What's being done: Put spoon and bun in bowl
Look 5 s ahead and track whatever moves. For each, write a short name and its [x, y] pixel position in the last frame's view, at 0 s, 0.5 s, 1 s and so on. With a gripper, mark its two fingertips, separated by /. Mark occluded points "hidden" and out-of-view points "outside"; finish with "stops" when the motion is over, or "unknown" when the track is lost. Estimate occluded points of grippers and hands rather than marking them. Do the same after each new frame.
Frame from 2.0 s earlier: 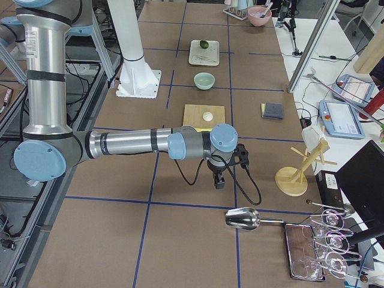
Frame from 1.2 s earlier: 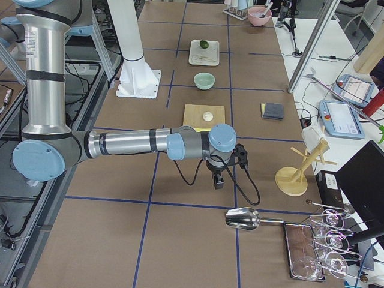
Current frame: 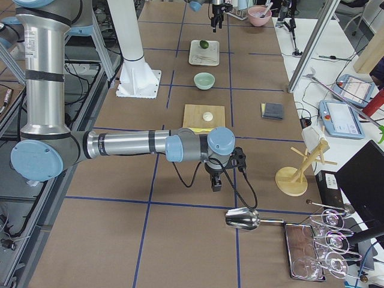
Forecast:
white spoon: [204, 58] [204, 58] [204, 58] [204, 58] [204, 58] [204, 58] [205, 61] [207, 64] [208, 71] [210, 77] [211, 80]
robot's left gripper: [219, 28]/[214, 32] [214, 44]/[210, 48] [210, 54]/[206, 59] [211, 55]/[207, 60] [210, 57]/[207, 61] [209, 59]/[208, 60] [210, 58]/[209, 59] [211, 68]/[210, 69] [210, 75]/[209, 76] [211, 75]/[210, 76] [217, 69]/[215, 71]
robot's right gripper: [210, 166]/[214, 186] [210, 168]/[213, 188] [210, 169]/[213, 189] [209, 169]/[213, 189] [209, 169]/[213, 189] [209, 169]/[213, 189] [210, 168]/[213, 189] [210, 166]/[213, 186] [210, 162]/[214, 182] [210, 159]/[215, 178] [209, 146]/[213, 164]

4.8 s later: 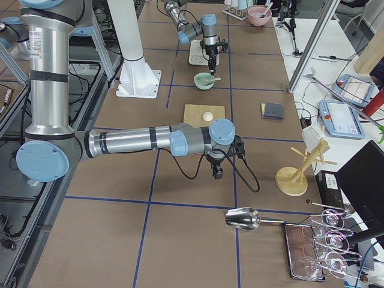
white round bun: [208, 116] [208, 116] [208, 116] [208, 116] [208, 116] [208, 116] [208, 116] [209, 100] [209, 86] [204, 83] [201, 81]
robot's left gripper: [214, 74]/[213, 76] [218, 60]/[216, 63] [219, 50]/[216, 53] [219, 49]/[215, 52] [219, 49]/[215, 52] [219, 48]/[215, 52] [219, 48]/[215, 51] [219, 47]/[215, 50] [217, 44]/[213, 47] stops
robot's right gripper: [209, 156]/[215, 174] [209, 134]/[212, 150] [209, 113]/[208, 127] [211, 107]/[209, 120] [209, 110]/[208, 121] [208, 112]/[207, 123] [207, 115]/[207, 121] [207, 106]/[207, 110] [209, 84]/[208, 88] [207, 74]/[205, 78] [205, 72]/[202, 82]

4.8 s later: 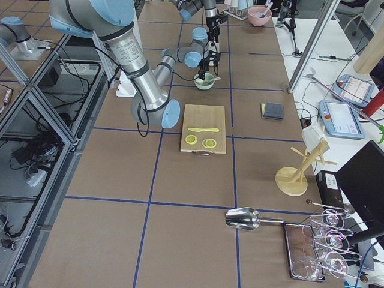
robot's left gripper: [217, 43]/[213, 47] [219, 39]/[214, 43] [227, 18]/[221, 22] outside/[225, 2] outside/[220, 0] stops
robot's right gripper: [207, 72]/[204, 80] [206, 78]/[202, 89] [210, 110]/[210, 123] [213, 145]/[216, 162] [210, 162]/[215, 181] [210, 163]/[215, 183] [212, 165]/[217, 185] [220, 166]/[226, 186] stops

